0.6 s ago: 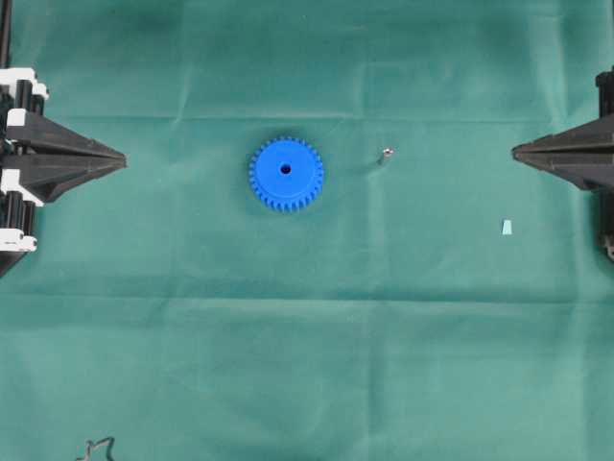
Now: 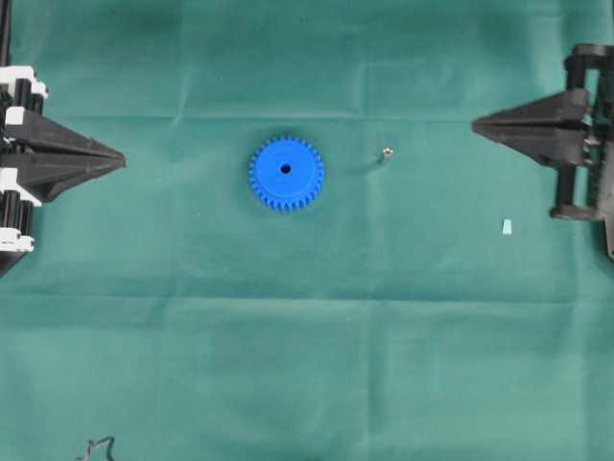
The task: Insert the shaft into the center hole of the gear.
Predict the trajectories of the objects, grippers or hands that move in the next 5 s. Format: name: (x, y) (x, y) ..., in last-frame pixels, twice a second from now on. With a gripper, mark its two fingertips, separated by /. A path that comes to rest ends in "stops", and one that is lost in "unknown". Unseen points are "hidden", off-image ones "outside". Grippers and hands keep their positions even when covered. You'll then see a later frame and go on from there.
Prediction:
small metal shaft: (386, 155) (386, 155) (386, 155) (386, 153) (385, 146) (384, 138) (348, 145) (312, 152) (284, 157) (279, 156) (276, 155)
right gripper: (472, 123)/(472, 129) (442, 128)/(441, 140) (411, 133)/(411, 151) (387, 136)/(387, 159) (387, 132)/(386, 151) (386, 129)/(385, 143) (349, 136)/(349, 151) (313, 143)/(312, 158) (284, 149)/(284, 163) (278, 147)/(278, 162) (276, 146)/(275, 160)

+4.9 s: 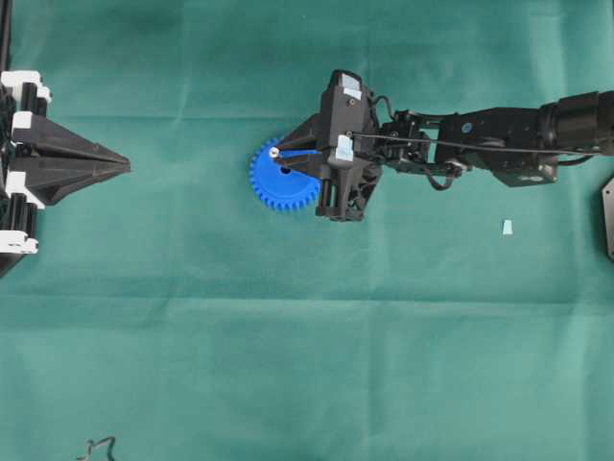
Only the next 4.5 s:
small metal shaft: (275, 155) (277, 155) (279, 156) (281, 155) (282, 154) (281, 156) (280, 158) (280, 160) (282, 163) (283, 165)
right gripper: (275, 146)/(274, 159) (277, 147)/(276, 160) (279, 148)/(278, 161) (281, 146)/(280, 160) (282, 146)/(282, 160) (281, 148)/(281, 162) (280, 151)/(280, 165) (280, 154)/(280, 167) (282, 156)/(281, 170) (283, 158)/(282, 172)

